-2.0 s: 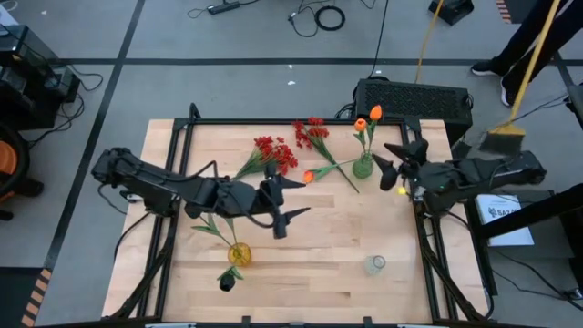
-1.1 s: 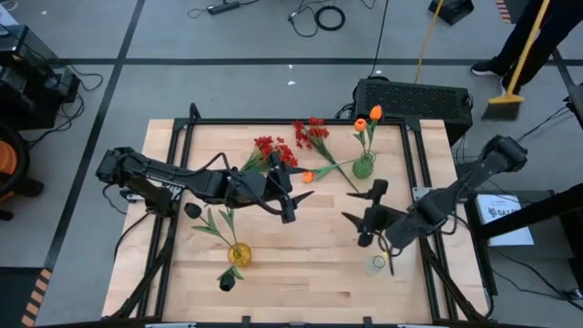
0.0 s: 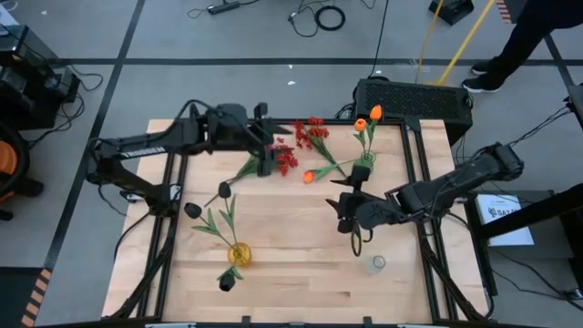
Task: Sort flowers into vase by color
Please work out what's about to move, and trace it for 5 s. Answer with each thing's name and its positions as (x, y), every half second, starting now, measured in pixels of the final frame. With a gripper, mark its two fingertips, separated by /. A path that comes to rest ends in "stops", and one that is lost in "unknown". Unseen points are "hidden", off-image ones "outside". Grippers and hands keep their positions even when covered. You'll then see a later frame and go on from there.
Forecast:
orange tulip: (323, 171) (323, 171) hidden hidden hidden hidden (300, 167) (321, 171) (341, 175) (348, 195) (346, 214)
yellow broom: (460, 50) (432, 52) (417, 45) (439, 33) (447, 36) (456, 39) (456, 36) (445, 26) (434, 17) (452, 16) (472, 16)
robot's left gripper: (292, 133)/(293, 148) (291, 140)/(292, 153) (286, 139)/(288, 151) (287, 141)/(289, 153) (287, 141)/(289, 153) (285, 140)/(287, 152) (263, 126)/(265, 140) (256, 127)/(259, 140) (253, 129)/(256, 143) (237, 101)/(243, 112) (241, 115)/(245, 123)
robot's right gripper: (326, 198)/(330, 181) (314, 184)/(313, 172) (320, 175)/(319, 164) (320, 180)/(317, 170) (318, 175)/(318, 174) (306, 170)/(306, 169) (292, 151)/(292, 151) (323, 129)/(323, 129) (355, 151)/(355, 151) (338, 198)/(338, 197) (344, 216)/(344, 215)

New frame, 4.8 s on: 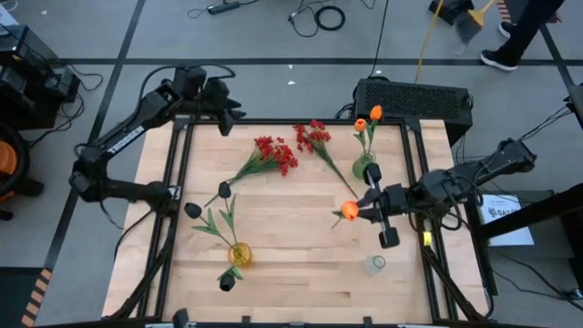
orange tulip: (346, 212) (346, 216) (345, 219) (345, 219) (345, 220) (345, 220) (344, 220) (344, 210) (364, 160) (373, 145) (380, 140)
red flower bunch: (268, 163) (268, 163) (268, 163) (268, 163) (268, 163) (268, 163) (267, 161) (266, 153) (259, 132) (247, 122) (237, 117)
yellow broom: (475, 20) (468, 9) (465, 3) (467, 4) hidden hidden hidden hidden hidden hidden (475, 24)
robot's left gripper: (241, 107)/(245, 115) (240, 132)/(244, 138) (244, 151)/(247, 158) (245, 161)/(248, 169) (247, 164)/(249, 173) (252, 167)/(254, 177) (251, 168)/(251, 171) (252, 162)/(253, 164) (247, 147)/(247, 148) (234, 137)/(234, 139) (231, 136)/(232, 138)
robot's right gripper: (342, 211)/(342, 211) (342, 218)/(342, 218) (342, 218)/(342, 218) (342, 218)/(341, 218) (341, 219)/(341, 218) (341, 219)/(341, 219) (341, 219)/(341, 219) (340, 211)/(339, 210) (364, 153)/(365, 153) (373, 140)/(373, 140) (381, 135)/(381, 135)

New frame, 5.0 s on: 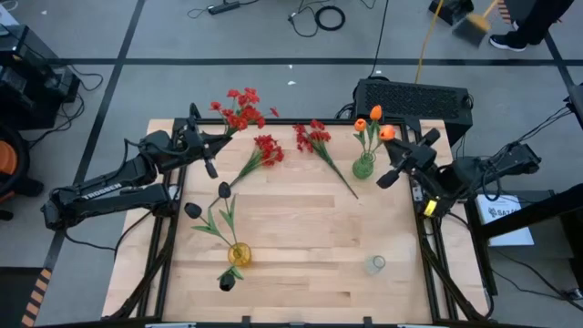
red flower bunch: (237, 117) (239, 120) (239, 120) (239, 121) (238, 122) (229, 122) (224, 122) (252, 160) (265, 169) (273, 174) (276, 171)
yellow broom: (475, 24) (472, 7) (464, 7) (436, 9) (480, 12) (504, 6) (496, 11) (486, 4) (500, 6) (508, 8) (505, 6)
black dustpan: (452, 9) (452, 9) (452, 9) (452, 9) (452, 9) (452, 9) (452, 9) (452, 9) (457, 8) (462, 10) (468, 16)
robot's left gripper: (231, 136)/(232, 138) (233, 140)/(233, 141) (233, 140)/(233, 141) (233, 142)/(234, 143) (233, 141)/(234, 143) (231, 145)/(231, 146) (235, 148)/(235, 150) (252, 177)/(251, 179) (264, 186)/(263, 188) (268, 188)/(268, 190) (270, 183)/(269, 186)
robot's right gripper: (381, 135)/(381, 135) (383, 136)/(383, 136) (381, 137)/(382, 136) (378, 139)/(384, 135) (381, 141)/(398, 129) (391, 140)/(408, 123) (375, 181)/(384, 153) (323, 208)/(328, 177) (279, 204)/(280, 173) (264, 201)/(264, 171) (264, 184)/(263, 174)

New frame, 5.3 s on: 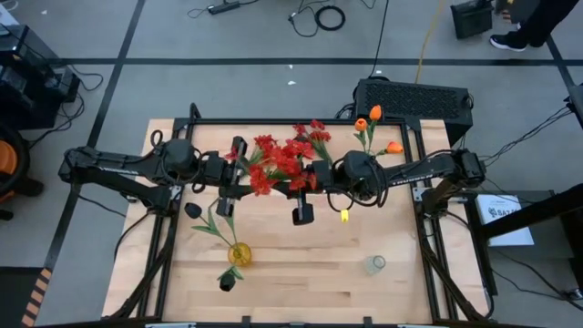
red flower bunch: (278, 169) (310, 189) (342, 208) (367, 228) (390, 227) (414, 216) (412, 231) (405, 237) (398, 244) (386, 257) (379, 273)
black dustpan: (472, 19) (473, 26) (474, 33) (471, 28) (465, 14) (464, 14) hidden hidden hidden hidden hidden
robot's left gripper: (270, 175)/(268, 188) (248, 163)/(242, 191) (246, 164)/(244, 190) (246, 161)/(248, 185) (249, 163)/(251, 187) (250, 162)/(253, 185) (250, 156)/(253, 180) (250, 156)/(253, 180) (250, 157)/(253, 180) (250, 138)/(257, 159) (268, 133)/(276, 154)
robot's right gripper: (263, 180)/(262, 179) (299, 177)/(299, 177) (348, 207)/(348, 207) (361, 236)/(361, 236) (378, 246)/(378, 246) (404, 225)/(404, 225) (398, 245)/(398, 245) (389, 242)/(389, 242) (385, 251)/(386, 249) (385, 264)/(385, 249) (387, 269)/(387, 247)

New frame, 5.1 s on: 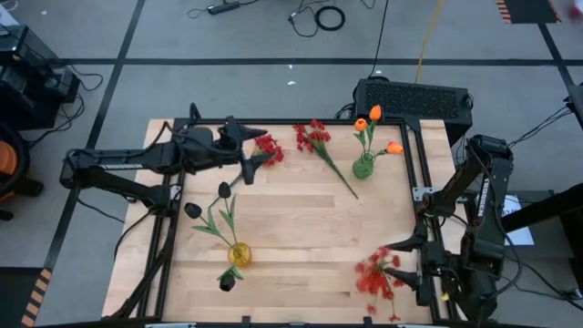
red flower bunch: (257, 160) (257, 160) (257, 160) (257, 160) (257, 160) (257, 160) (257, 160) (256, 162) (257, 158) (251, 118) (249, 100)
yellow broom: hidden hidden hidden hidden (470, 12) (483, 24) (536, 66) hidden hidden hidden hidden
robot's left gripper: (268, 132)/(276, 152) (275, 128)/(284, 148) (258, 117)/(270, 133) (245, 121)/(254, 134) (245, 144)/(251, 154) (247, 158)/(253, 169) (246, 161)/(252, 172) (245, 164)/(251, 174) (252, 163)/(252, 164) (247, 124)/(248, 125) (234, 105)/(235, 106)
robot's right gripper: (385, 270)/(385, 248) (389, 258)/(390, 233) (396, 246)/(400, 219) (396, 245)/(400, 218) (396, 245)/(399, 218) (396, 245)/(399, 218) (390, 242)/(395, 216) (388, 241)/(394, 214) (388, 241)/(394, 214) (388, 240)/(394, 214) (384, 231)/(392, 206)

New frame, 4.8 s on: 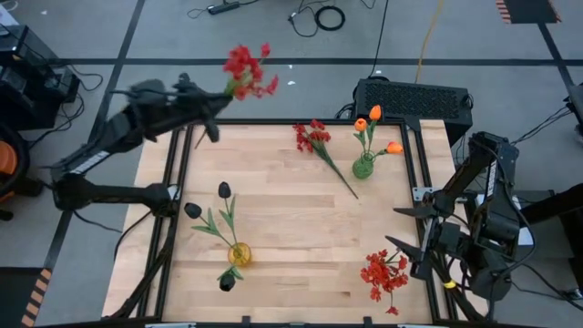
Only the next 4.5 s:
red flower bunch: (240, 83) (261, 125) (284, 165) (301, 186) (314, 196) (327, 206) (343, 202) (360, 198) (390, 192) (410, 173)
robot's left gripper: (232, 96)/(232, 97) (256, 140)/(256, 142) (285, 178)/(284, 180) (298, 204)/(297, 206) (311, 207)/(310, 210) (311, 202)/(311, 205) (312, 201)/(310, 212) (301, 189)/(296, 216) (280, 179)/(281, 203) (285, 181)/(287, 204)
robot's right gripper: (386, 235)/(393, 209) (381, 221)/(392, 197) (368, 229)/(374, 196) (317, 213)/(319, 182) (306, 218)/(306, 187) (301, 208)/(301, 195) (300, 202)/(300, 200) (318, 196)/(318, 193) (370, 204)/(370, 203) (391, 184)/(391, 183)

